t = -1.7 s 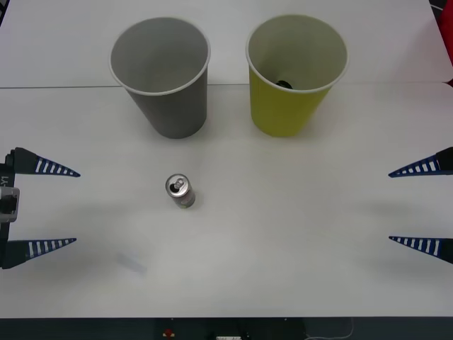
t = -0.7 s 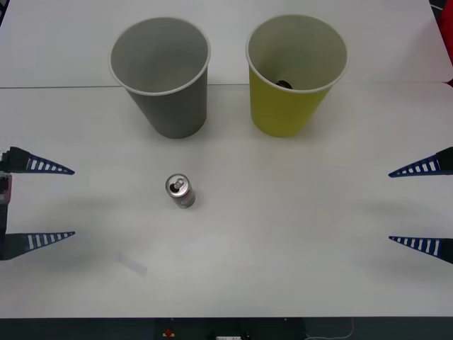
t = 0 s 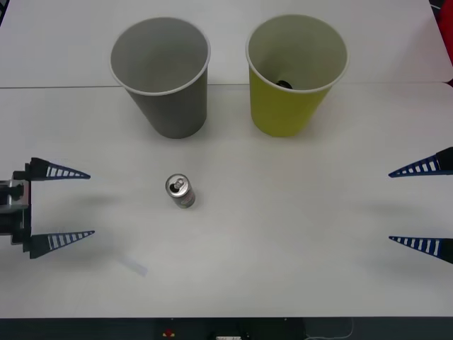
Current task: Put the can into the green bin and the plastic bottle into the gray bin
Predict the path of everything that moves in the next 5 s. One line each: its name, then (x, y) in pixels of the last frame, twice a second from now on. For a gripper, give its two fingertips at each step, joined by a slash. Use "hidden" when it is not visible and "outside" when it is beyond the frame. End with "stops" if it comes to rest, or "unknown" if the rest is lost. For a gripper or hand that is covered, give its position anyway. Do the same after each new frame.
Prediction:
small drink can: (180, 191) (180, 191) (180, 191) (180, 191) (180, 191) (180, 191) (180, 193) (177, 195) (174, 196) (182, 191) (193, 182)
robot's left gripper: (93, 229)/(90, 178) (116, 225)/(108, 178) (140, 220)/(130, 177) (163, 215)/(151, 174) (184, 210)/(170, 170) (201, 207)/(185, 169) (199, 197)/(190, 178) (194, 191)/(193, 189) (188, 195)/(187, 193) (198, 193)/(197, 191) (213, 182)/(211, 180)

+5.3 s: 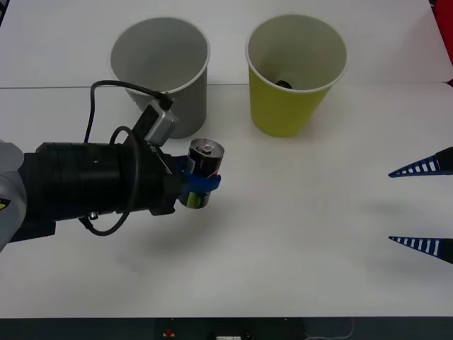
small drink can: (201, 174) (221, 116) (246, 64) (281, 42) (302, 35) (299, 33) (291, 77) (288, 89) stops
robot's left gripper: (219, 173)/(217, 171) (235, 121)/(233, 118) (260, 62)/(258, 59) (292, 41)/(290, 39) (316, 33)/(313, 31) (317, 31)/(310, 23) (329, 54)/(298, 14) (292, 75)/(265, 28) (228, 111)/(210, 59) (168, 155)/(161, 99) (123, 197)/(125, 139)

